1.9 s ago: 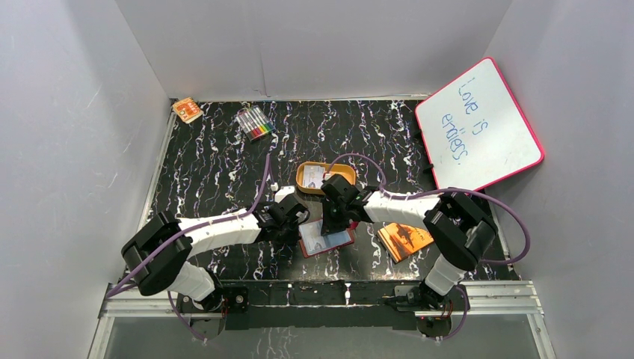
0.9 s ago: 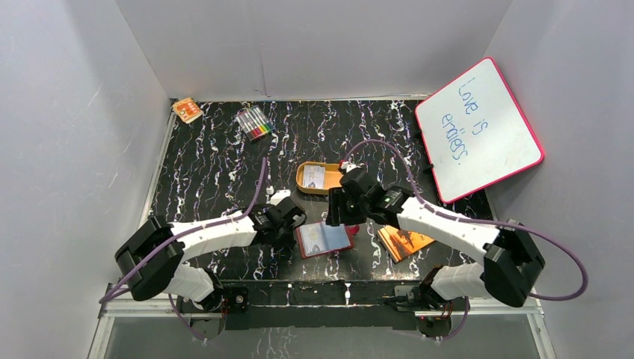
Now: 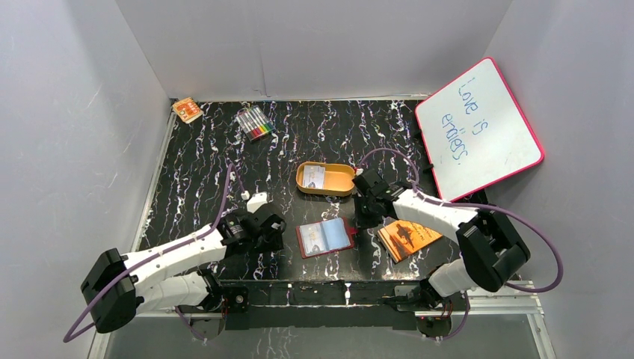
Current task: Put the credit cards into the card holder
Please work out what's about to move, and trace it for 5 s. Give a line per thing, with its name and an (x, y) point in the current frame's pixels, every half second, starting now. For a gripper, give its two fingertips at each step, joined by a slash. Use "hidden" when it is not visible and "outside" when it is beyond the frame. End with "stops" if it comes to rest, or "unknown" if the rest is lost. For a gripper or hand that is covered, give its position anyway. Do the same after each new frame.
red card holder: (324, 237) (314, 239) (308, 239) (307, 239) (307, 239) (306, 239) (306, 239) (306, 240) (306, 240) (307, 238) (310, 236)
robot's left gripper: (266, 246)/(281, 243) (275, 248)/(287, 247) (287, 245)/(293, 244) (274, 253)/(281, 251) (264, 246)/(278, 243) (262, 237)/(280, 231) (275, 236)/(294, 232) (279, 241)/(294, 238) (284, 241)/(289, 240) (288, 239)/(292, 238) (290, 238)/(292, 237)
robot's right gripper: (357, 228)/(357, 228) (338, 227)/(338, 227) (312, 229)/(312, 229) (296, 235)/(298, 235) (292, 230)/(310, 227) (316, 235)/(319, 235) (306, 244)/(308, 243) (306, 245)/(308, 245) (305, 243)/(312, 242) (313, 249)/(326, 252) (310, 245)/(320, 250)

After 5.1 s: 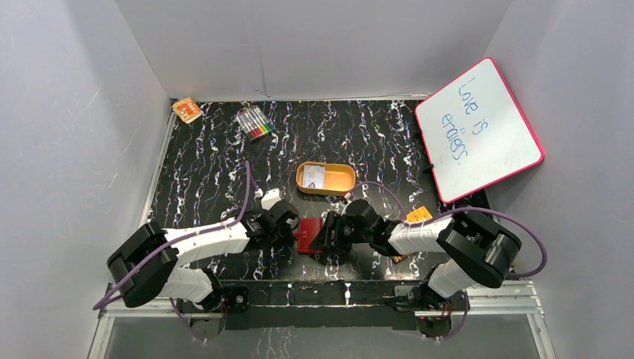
red card holder: (310, 236) (311, 234) (304, 233) (300, 232) (300, 234) (298, 233) (298, 233) (298, 233) (297, 233) (299, 222) (315, 173)
robot's left gripper: (289, 238)/(292, 237) (291, 237)/(293, 237) (281, 241)/(293, 238) (283, 231)/(301, 227) (286, 234)/(294, 233) (285, 235)/(293, 234) (285, 237)/(292, 235) (284, 239)/(291, 236) (285, 240)/(291, 237) (274, 235)/(289, 228) (241, 170)/(265, 154)
robot's right gripper: (310, 245)/(321, 250) (311, 242)/(320, 248) (313, 241)/(325, 245) (316, 242)/(328, 245) (317, 243)/(330, 245) (312, 241)/(325, 244) (306, 236)/(318, 239) (302, 236)/(309, 238) (302, 241)/(305, 242) (307, 239)/(307, 239) (336, 158)/(336, 158)

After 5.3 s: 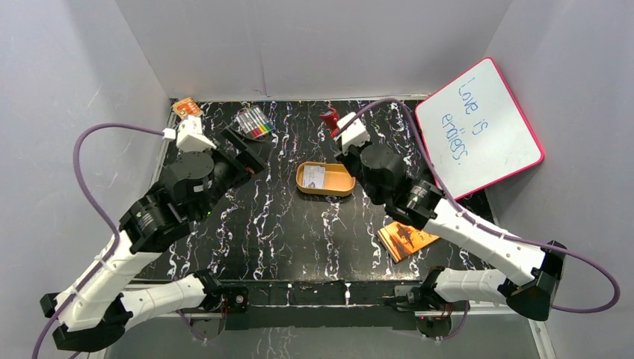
red card holder: (333, 122) (336, 125) (338, 128) (328, 131) (304, 132) (280, 133) (273, 149) (290, 187) (304, 220) stops
robot's left gripper: (250, 157)/(273, 142) (287, 129)/(308, 120) (314, 138)/(335, 132) (325, 136)/(336, 131) (332, 131)/(334, 130) (293, 128)/(295, 127) (267, 170)/(270, 170) (293, 212)/(294, 213) (298, 218)/(299, 220) stops
robot's right gripper: (348, 142)/(348, 142) (353, 140)/(353, 140) (355, 137)/(355, 137) (353, 137)/(353, 137) (351, 138)/(351, 138) (321, 167)/(330, 147) (333, 171)/(348, 159) (339, 183)/(351, 169) (333, 198)/(338, 184) (330, 194)/(331, 186) (329, 193)/(331, 188)

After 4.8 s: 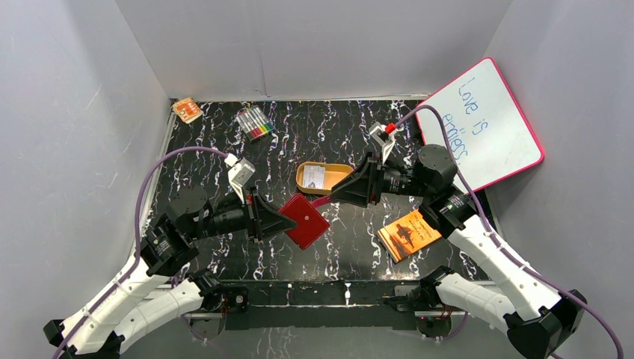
red card holder: (304, 220) (303, 221) (303, 220) (302, 220) (300, 209) (304, 199) (306, 196) (307, 195) (307, 196) stops
robot's left gripper: (297, 220)/(298, 222) (296, 220)/(297, 222) (296, 220)/(297, 222) (295, 219)/(296, 221) (293, 206)/(294, 207) (296, 196)/(299, 197) (300, 195)/(303, 196) (301, 195)/(304, 196) (301, 196)/(303, 197) stops
robot's right gripper: (329, 193)/(331, 188) (329, 193)/(330, 190) (329, 195)/(330, 193) (329, 194)/(329, 194) (330, 186)/(330, 186) (323, 187)/(323, 187) (316, 187)/(316, 187) (313, 188)/(313, 188) (310, 190)/(310, 190) (309, 193)/(309, 193) (308, 196)/(308, 196)

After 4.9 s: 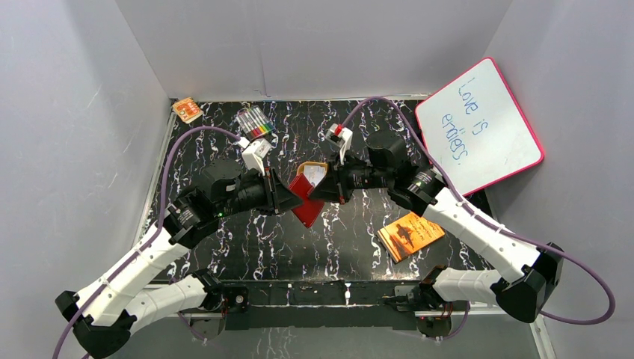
red card holder: (306, 200) (305, 202) (302, 206) (291, 214) (289, 215) (290, 215) (294, 205) (306, 228) (311, 238) stops
robot's left gripper: (302, 200)/(304, 200) (302, 202)/(304, 202) (300, 201)/(302, 202) (284, 214)/(285, 216) (284, 215)/(285, 217) (285, 214)/(286, 217) (234, 200)/(257, 197) (226, 213)/(251, 203) (231, 220)/(255, 209) (238, 228)/(263, 217) (239, 230)/(265, 220)
robot's right gripper: (308, 196)/(308, 196) (307, 198)/(307, 198) (307, 206)/(311, 201) (321, 216)/(327, 199) (305, 219)/(305, 207) (299, 219)/(299, 218) (309, 213)/(309, 213) (319, 242)/(319, 242) (317, 240)/(317, 240) (314, 238)/(321, 239) (328, 240)/(343, 240)

